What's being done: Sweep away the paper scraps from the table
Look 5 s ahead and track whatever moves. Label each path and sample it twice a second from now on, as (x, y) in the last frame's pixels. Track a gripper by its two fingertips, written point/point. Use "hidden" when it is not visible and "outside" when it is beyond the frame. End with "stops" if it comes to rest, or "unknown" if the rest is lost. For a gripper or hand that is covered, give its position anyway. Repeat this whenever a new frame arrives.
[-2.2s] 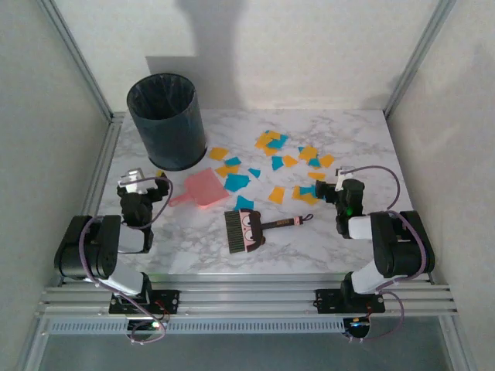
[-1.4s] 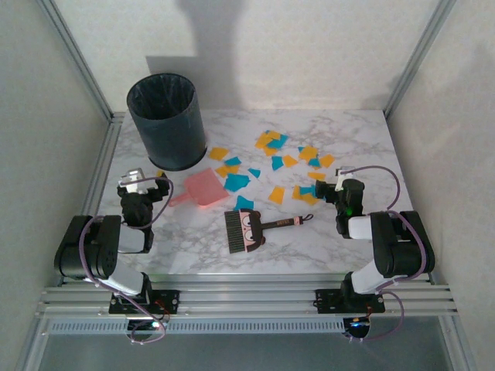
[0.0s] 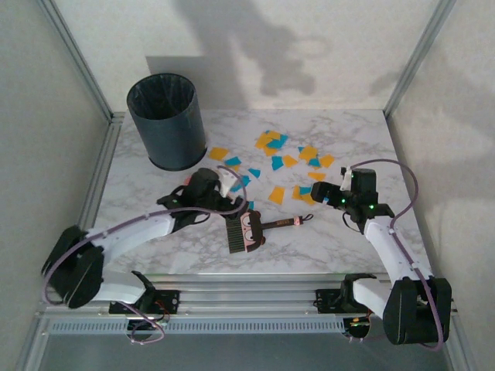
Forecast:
brown cartoon hand brush: (255, 229) (255, 229) (255, 229) (257, 225) (259, 220) (263, 214) (265, 213) (267, 212) (273, 207) (280, 201) (286, 200)
robot's left gripper: (227, 188)/(246, 201) (268, 214)/(273, 228) (274, 219)/(276, 230) (274, 222)/(276, 226) (280, 204)/(282, 209) (283, 196)/(285, 200) (282, 196)/(285, 200) (283, 194)/(285, 197) (272, 183)/(283, 201) (215, 153)/(235, 165) (173, 157)/(198, 169)
robot's right gripper: (316, 189)/(339, 196) (315, 191)/(339, 198) (315, 191)/(339, 198) (315, 192)/(339, 200) (306, 188)/(324, 197) (290, 186)/(301, 192) (284, 185)/(290, 189) (282, 187)/(286, 189) (288, 181)/(292, 183) (297, 176)/(303, 177) (304, 175)/(309, 177)

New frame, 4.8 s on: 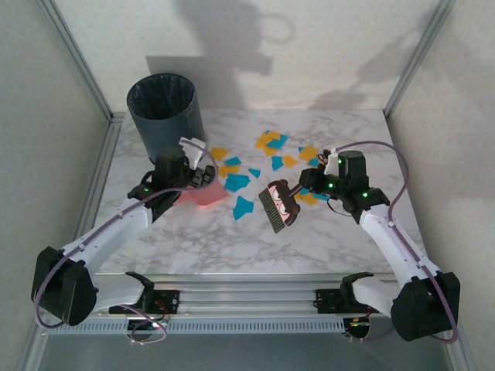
brown cartoon hand brush: (284, 202) (289, 198) (291, 197) (291, 197) (292, 199) (292, 199) (292, 199) (291, 199) (290, 197) (286, 194) (268, 190)
pink dustpan: (203, 189) (203, 189) (203, 189) (203, 189) (203, 189) (204, 189) (207, 191) (215, 191) (222, 191) (220, 200) (214, 207)
orange paper scrap: (232, 169) (232, 169) (232, 169) (232, 169) (232, 169) (232, 169) (238, 161) stops
robot's left gripper: (188, 154)/(212, 165) (162, 171)/(185, 186) (160, 185)/(179, 200) (167, 192)/(182, 205) (176, 197)/(187, 208) (180, 200)/(187, 207) (186, 205)/(190, 209) (187, 203)/(191, 208) (194, 205)/(199, 210) (192, 209)/(196, 214) (185, 221)/(190, 226)
robot's right gripper: (300, 176)/(306, 178) (306, 172)/(312, 174) (307, 172)/(312, 174) (307, 172)/(313, 174) (307, 173)/(313, 175) (307, 174)/(313, 176) (307, 174)/(313, 176) (307, 172)/(312, 175) (306, 172)/(312, 174) (306, 171)/(311, 174) (284, 162)/(289, 164)

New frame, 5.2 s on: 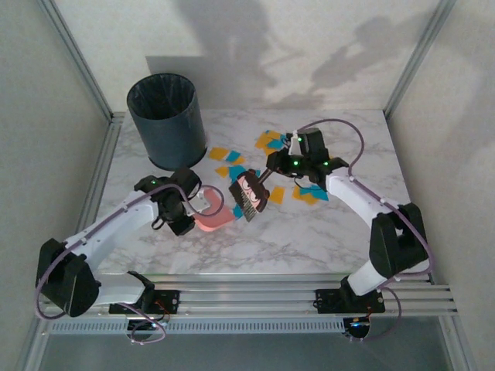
brown cartoon hand brush: (254, 189) (249, 195) (256, 196) (269, 195) (292, 191) (299, 186) (298, 185) (291, 186) (281, 190) (271, 193) (264, 195)
pink dustpan: (210, 210) (210, 214) (215, 219) (222, 222) (229, 219) (232, 219) (232, 220) (233, 220) (234, 218) stops
large blue paper scrap: (243, 206) (243, 206) (250, 207) (257, 207) (260, 206) (260, 206) (260, 206) (260, 206) (256, 209) (245, 213) (237, 218)
orange paper scrap: (277, 195) (277, 195) (277, 195) (277, 195) (277, 195) (277, 195) (277, 195) (277, 196) (272, 199) (260, 206) (251, 210)
robot's left gripper: (182, 221)/(186, 227) (180, 224)/(183, 230) (187, 226)/(190, 232) (194, 227)/(197, 233) (204, 223)/(207, 229) (205, 225)/(208, 230) (205, 225)/(208, 230) (205, 225)/(208, 230) (207, 225)/(210, 230) stops
robot's right gripper: (267, 163)/(272, 165) (260, 170)/(265, 171) (276, 170)/(282, 172) (276, 170)/(282, 171) (298, 166)/(306, 167) (301, 161)/(309, 161) (298, 162)/(306, 162) (290, 162)/(298, 162) (275, 167)/(283, 166) (266, 171)/(273, 170) (261, 175)/(268, 174)

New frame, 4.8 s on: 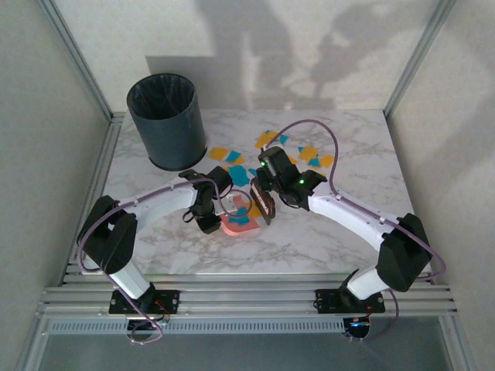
brown cartoon hand brush: (265, 195) (265, 195) (273, 194) (264, 197) (260, 200) (266, 200) (282, 193) (292, 194) (302, 195) stops
pink dustpan: (235, 216) (236, 215) (236, 215) (236, 215) (236, 215) (237, 214) (238, 208) (244, 176) (249, 145) (241, 112) (224, 96)
large blue paper scrap: (239, 216) (236, 220) (236, 220) (236, 220) (235, 220) (236, 220) (238, 213) (245, 181) (252, 150) (241, 117) (223, 101)
orange paper scrap: (254, 209) (249, 211) (250, 212) (249, 212) (246, 211) (247, 211) (249, 205) (255, 170) (260, 136) (249, 101) (229, 86)
robot's left gripper: (208, 223)/(211, 228) (208, 222)/(211, 227) (208, 222)/(211, 227) (208, 221)/(211, 227) (208, 221)/(211, 227) (208, 223)/(211, 228) (210, 218)/(214, 224) (221, 203)/(225, 208) (225, 167)/(230, 171) (220, 137)/(226, 140) (205, 120)/(210, 121)
robot's right gripper: (262, 174)/(269, 172) (263, 172)/(271, 171) (272, 172)/(279, 171) (260, 177)/(268, 176) (257, 179)/(264, 178) (265, 179)/(272, 178) (293, 169)/(301, 170) (314, 172)/(321, 173) (312, 172)/(320, 174) stops

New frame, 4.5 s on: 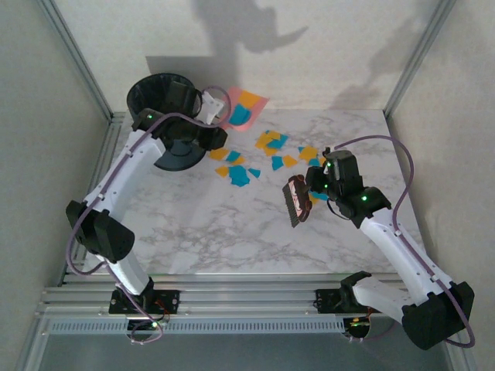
brown cartoon hand brush: (302, 196) (301, 197) (300, 197) (300, 197) (300, 197) (300, 197) (300, 197) (300, 197) (300, 197) (301, 198) (321, 190)
pink dustpan: (241, 110) (223, 95) (206, 81) (192, 71) (183, 68) (174, 65) (170, 64) (168, 64) (169, 62) (181, 49) (240, 111)
large blue paper scrap: (240, 115) (222, 100) (204, 85) (193, 77) hidden hidden hidden hidden hidden hidden hidden
orange paper scrap: (248, 99) (227, 85) (207, 71) (194, 63) hidden hidden hidden hidden hidden hidden hidden
robot's left gripper: (220, 136)/(225, 138) (205, 119)/(210, 120) (193, 111)/(197, 110) (196, 105)/(198, 103) (193, 102)/(194, 98) (188, 96)/(187, 92) (185, 93)/(184, 88) (185, 93)/(183, 89) (184, 93)/(182, 89) (190, 86)/(194, 83) (231, 138)/(237, 141)
robot's right gripper: (311, 173)/(318, 174) (310, 173)/(317, 175) (310, 173)/(317, 175) (310, 173)/(317, 175) (310, 173)/(317, 175) (310, 173)/(317, 175) (310, 173)/(317, 175) (310, 173)/(317, 175) (310, 173)/(317, 175) (311, 174)/(318, 176) (328, 167)/(336, 169)

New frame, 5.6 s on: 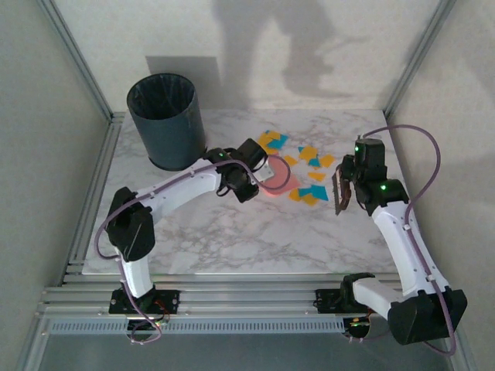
brown cartoon hand brush: (344, 183) (345, 182) (342, 183) (334, 184) (324, 186) (316, 189) (309, 192) (305, 193) (300, 194) (294, 195) (296, 197)
pink dustpan: (275, 176) (271, 196) (268, 208) stops
orange paper scrap: (295, 194) (295, 194) (295, 194) (295, 194) (292, 195) (282, 201) (272, 206) (272, 206) (270, 208) (266, 211) (264, 213)
orange paper scrap: (309, 199) (309, 199) (309, 199) (309, 199) (304, 200) (293, 205) (282, 210) (282, 210) (279, 211) (274, 214) (271, 216)
large blue paper scrap: (319, 192) (319, 192) (319, 192) (318, 192) (312, 194) (299, 199) (287, 205) (287, 205) (284, 206) (278, 208) (275, 209)
small blue paper scrap: (306, 191) (306, 191) (306, 191) (305, 191) (300, 192) (290, 197) (280, 202) (280, 202) (277, 204) (271, 206) (268, 209)
orange paper scrap: (316, 176) (316, 176) (316, 176) (314, 176) (306, 176) (298, 176) (291, 175) stops
robot's left gripper: (247, 187)/(251, 192) (242, 205)/(244, 211) (243, 208)/(245, 213) (244, 208)/(245, 213) (245, 207)/(246, 213) (245, 207)/(247, 212) (245, 207)/(247, 212) (245, 207)/(247, 213) (245, 207)/(247, 213) (243, 210)/(245, 215) (241, 213)/(243, 219)
robot's right gripper: (351, 161)/(359, 163) (350, 158)/(357, 160) (345, 160)/(353, 161) (332, 162)/(340, 162) (317, 164)/(324, 163) (303, 170)/(311, 169) (309, 170)/(316, 170) (310, 170)/(318, 171) (300, 171)/(307, 172) (296, 172)/(304, 173) (301, 174)/(308, 175)

